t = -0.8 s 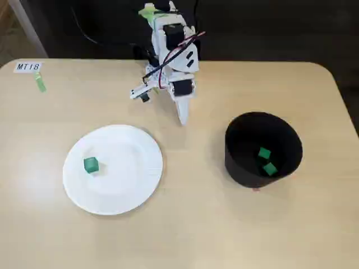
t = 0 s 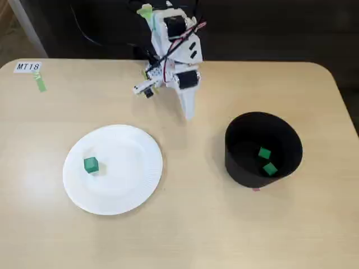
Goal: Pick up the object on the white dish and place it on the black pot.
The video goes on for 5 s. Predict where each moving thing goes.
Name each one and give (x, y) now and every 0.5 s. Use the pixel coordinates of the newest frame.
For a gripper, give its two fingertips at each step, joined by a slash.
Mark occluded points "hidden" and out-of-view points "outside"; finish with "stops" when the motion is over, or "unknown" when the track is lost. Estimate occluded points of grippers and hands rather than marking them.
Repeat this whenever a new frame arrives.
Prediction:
small green cube: (91, 165) (91, 165) (91, 165) (91, 165) (91, 165) (91, 165) (91, 165) (91, 163) (85, 156) (135, 136) (225, 124)
gripper: (189, 118)/(189, 118) (168, 107)/(168, 107) (130, 112)/(130, 112) (108, 127)/(108, 127) (91, 144)/(91, 144) (91, 151)/(89, 166) (92, 156)/(91, 175) (91, 158)/(90, 168) (87, 153)/(85, 160) (139, 135)/(140, 139) (246, 117)/(253, 118)

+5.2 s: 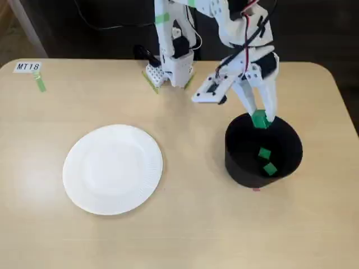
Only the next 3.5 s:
small green cube: (261, 119) (268, 136) (260, 163) (253, 164) (245, 166) (241, 166) stops
gripper: (257, 119)/(265, 120) (266, 134)/(274, 136) (261, 142)/(279, 147) (248, 137)/(250, 137) (179, 110)/(179, 110) (173, 106)/(173, 106) (173, 116)/(173, 116) (173, 119)/(173, 119)

